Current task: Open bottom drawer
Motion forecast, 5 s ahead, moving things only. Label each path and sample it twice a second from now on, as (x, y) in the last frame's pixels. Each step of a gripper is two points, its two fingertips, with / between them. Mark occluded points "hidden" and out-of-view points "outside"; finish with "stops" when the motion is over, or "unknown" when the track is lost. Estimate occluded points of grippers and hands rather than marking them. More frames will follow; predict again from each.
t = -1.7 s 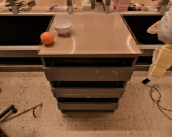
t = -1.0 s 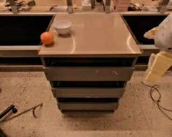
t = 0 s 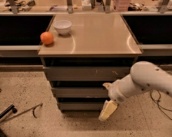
robot gripper with yellow fingers: (103, 85)/(101, 120) (104, 84)/(100, 118) (106, 90)/(101, 122) (110, 101)/(104, 129) (109, 106)/(103, 132) (105, 109)/(101, 133) (102, 112)/(99, 134) (101, 107)/(96, 130) (101, 102)/(94, 126) (101, 101)/(94, 123) (102, 102)/(94, 123)

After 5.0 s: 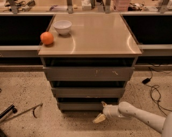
robot gripper with yellow fingers: (102, 102)/(94, 123) (101, 101)/(93, 121) (99, 100)/(92, 119) (99, 100)/(91, 118) (98, 102)/(91, 120) (98, 105)/(91, 123) (98, 105)/(92, 124) (98, 104)/(92, 122) (98, 101)/(91, 119) (99, 99)/(91, 116) (99, 100)/(91, 117)

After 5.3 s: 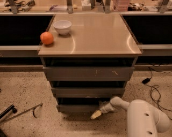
gray bottom drawer: (88, 105) (88, 106) (88, 108) (88, 108) (88, 108) (88, 108) (88, 108) (88, 108) (88, 108) (88, 108) (88, 109)
robot gripper with yellow fingers: (100, 101)/(92, 118) (99, 102)/(92, 119) (98, 104)/(91, 120) (97, 106)/(90, 123) (97, 108)/(90, 126) (97, 111)/(90, 129) (96, 114)/(90, 132) (97, 110)/(90, 128) (98, 107)/(90, 124) (98, 105)/(91, 122) (98, 107)/(90, 124)

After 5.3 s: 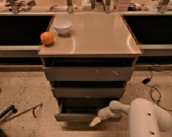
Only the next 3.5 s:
gray bottom drawer: (88, 110) (88, 111) (88, 112) (88, 113) (88, 117) (88, 117) (88, 118) (88, 119)
robot gripper with yellow fingers: (98, 109)/(90, 126) (101, 112)/(91, 128) (100, 115)/(90, 131) (99, 118)/(90, 135) (99, 123)/(89, 136) (98, 124)/(89, 136) (99, 125)/(90, 136) (99, 127)/(91, 136)

